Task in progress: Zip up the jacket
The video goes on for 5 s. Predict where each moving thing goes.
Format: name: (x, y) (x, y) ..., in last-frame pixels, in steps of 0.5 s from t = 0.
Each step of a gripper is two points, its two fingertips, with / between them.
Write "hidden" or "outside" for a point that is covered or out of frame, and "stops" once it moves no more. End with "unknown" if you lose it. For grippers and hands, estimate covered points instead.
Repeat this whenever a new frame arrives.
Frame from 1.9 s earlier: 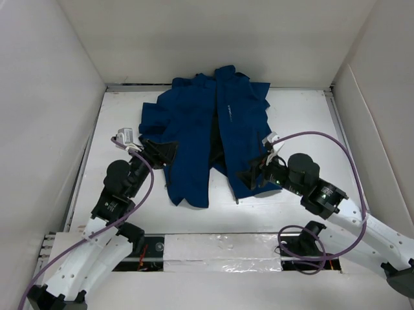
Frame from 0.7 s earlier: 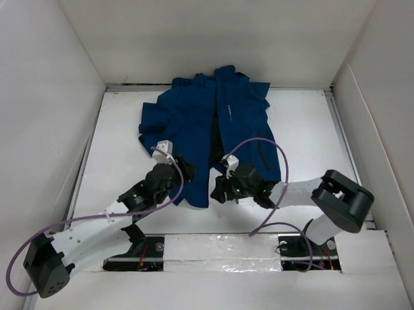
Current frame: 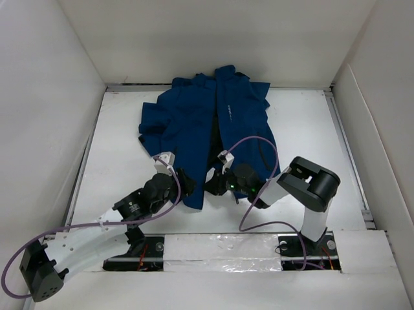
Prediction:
robot's left gripper: (186, 181)/(194, 181) (189, 181)/(203, 182) (198, 179)/(205, 181) (202, 174)/(202, 174) (203, 171)/(203, 171) (204, 172)/(205, 172) (193, 172)/(199, 173) (197, 174)/(203, 178) (201, 174)/(207, 178) stops
robot's right gripper: (202, 186)/(203, 184) (207, 169)/(207, 169) (208, 172)/(208, 172) (207, 173)/(210, 167) (209, 176)/(211, 169) (208, 177)/(208, 177) (210, 174)/(210, 174) (209, 173)/(209, 173) stops

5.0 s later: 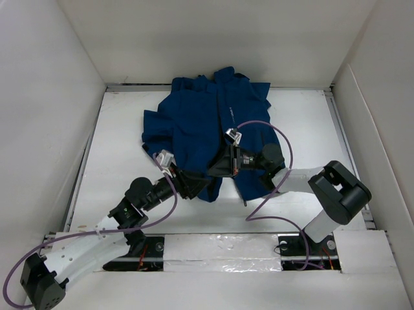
robot's left gripper: (203, 175)/(208, 179) (205, 174)/(207, 176) (206, 174)/(206, 174) (199, 163)/(199, 163) (204, 164)/(204, 164) (202, 170)/(202, 170) (202, 171)/(202, 171) stops
robot's right gripper: (206, 172)/(206, 172) (206, 172)/(206, 172) (205, 170)/(205, 170) (222, 160)/(222, 159) (250, 195)/(253, 195) (241, 199)/(253, 197) (240, 197)/(250, 194) (242, 198)/(249, 195) (247, 195)/(247, 195) (249, 195)/(249, 195) (252, 195)/(252, 195)

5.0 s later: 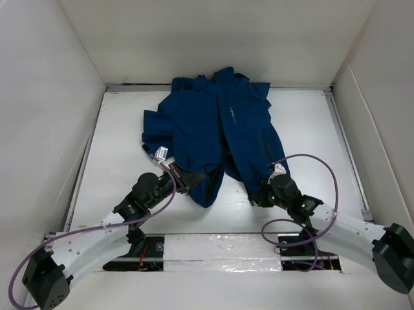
robot's left gripper: (203, 174)/(203, 174) (211, 176)/(211, 176) (210, 178)/(210, 178) stops
robot's right gripper: (252, 196)/(252, 196) (239, 180)/(239, 180) (244, 200)/(244, 200) (245, 200)/(248, 200) (238, 199)/(246, 198) (231, 199)/(243, 195) (237, 200)/(244, 198) (240, 201)/(244, 200) (238, 199)/(242, 199) (240, 198)/(241, 198) (242, 195)/(242, 195)

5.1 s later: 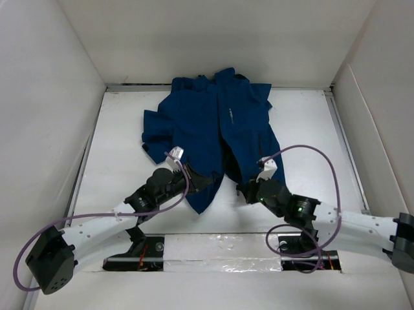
robot's left gripper: (210, 179)/(210, 179) (217, 158)/(217, 158) (218, 160)/(218, 160) (215, 164)/(215, 164) (215, 165)/(215, 165) (216, 166)/(216, 166) (216, 167)/(216, 167) (216, 167)/(216, 167) (215, 166)/(215, 166) (215, 168)/(215, 168) (215, 169)/(215, 169)
robot's right gripper: (241, 185)/(241, 185) (231, 164)/(231, 164) (227, 167)/(227, 167) stops

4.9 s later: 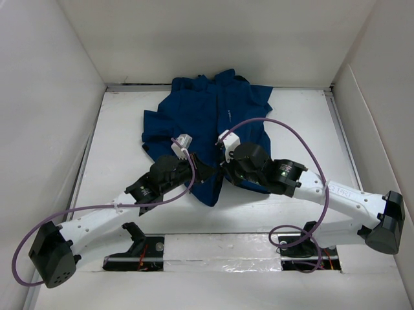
robot's left gripper: (215, 169)/(215, 169) (217, 172)/(217, 172) (216, 175)/(216, 175) (214, 177)/(214, 177) (213, 180)/(213, 180) (213, 180)/(213, 180) (214, 184)/(214, 184) (215, 190)/(215, 190) stops
robot's right gripper: (224, 169)/(224, 169) (225, 168)/(225, 168) (223, 170)/(223, 170) (216, 167)/(216, 167) (215, 170)/(215, 170) (216, 166)/(216, 166) (217, 169)/(219, 167) (230, 180)/(234, 175) (221, 189)/(227, 183) (221, 190)/(225, 186) (225, 186)/(225, 185)

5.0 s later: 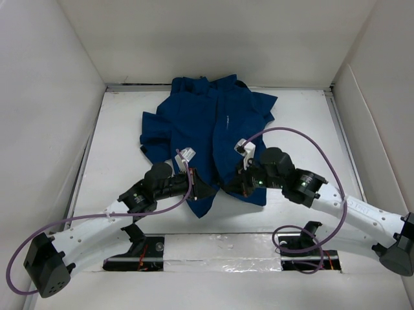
navy blue jacket: (209, 139) (209, 139) (208, 139) (208, 139) (210, 139) (213, 139) (215, 137) stops
robot's left gripper: (215, 190)/(215, 190) (214, 188)/(214, 188) (211, 184)/(211, 184) (209, 179)/(209, 179) (211, 187)/(215, 189) (182, 165)/(188, 163) (180, 151)/(184, 149) (185, 125)/(198, 119) (196, 185)/(200, 182) (200, 202)/(207, 196) (203, 194)/(208, 189)
robot's right gripper: (225, 186)/(225, 186) (219, 176)/(219, 176) (204, 163)/(204, 163) (197, 154)/(197, 154) (226, 149)/(226, 149) (245, 171)/(245, 171) (233, 182)/(233, 182) (208, 173)/(208, 173) (208, 173)/(208, 173) (211, 176)/(211, 176) (214, 180)/(214, 180)

